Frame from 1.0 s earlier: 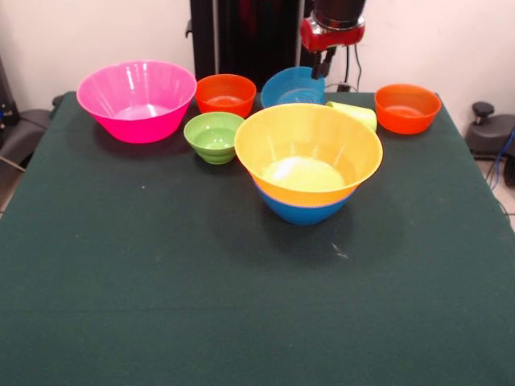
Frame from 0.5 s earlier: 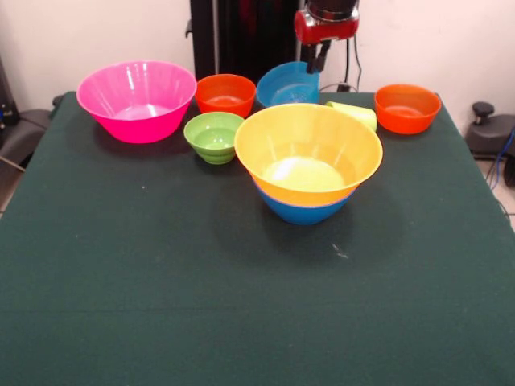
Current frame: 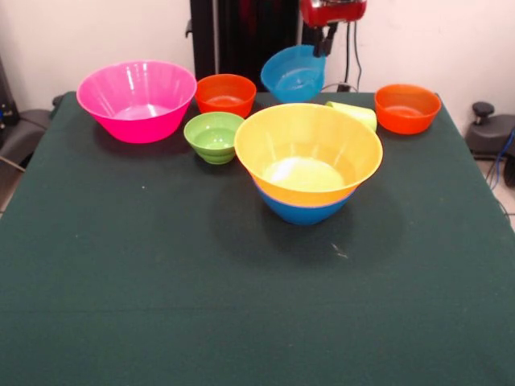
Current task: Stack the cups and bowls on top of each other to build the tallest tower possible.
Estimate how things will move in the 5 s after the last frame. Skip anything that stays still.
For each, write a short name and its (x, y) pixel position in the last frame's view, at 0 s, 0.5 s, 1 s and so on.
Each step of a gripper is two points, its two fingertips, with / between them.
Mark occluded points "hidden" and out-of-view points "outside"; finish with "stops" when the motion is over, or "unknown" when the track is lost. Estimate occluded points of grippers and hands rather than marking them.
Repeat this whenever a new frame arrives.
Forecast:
translucent blue bowl: (294, 74) (303, 39) (305, 20) (311, 40) (311, 89) (317, 132) (327, 146) (327, 144) (327, 146) (323, 150) (313, 151)
gripper: (325, 54)/(325, 54) (338, 21)/(338, 21) outside (351, 11)/(351, 11) (351, 64)/(351, 64) (356, 109)/(356, 109) (366, 124)/(366, 124) (365, 122)/(365, 122) (365, 124)/(365, 124) (359, 129)/(359, 129) (350, 130)/(350, 130)

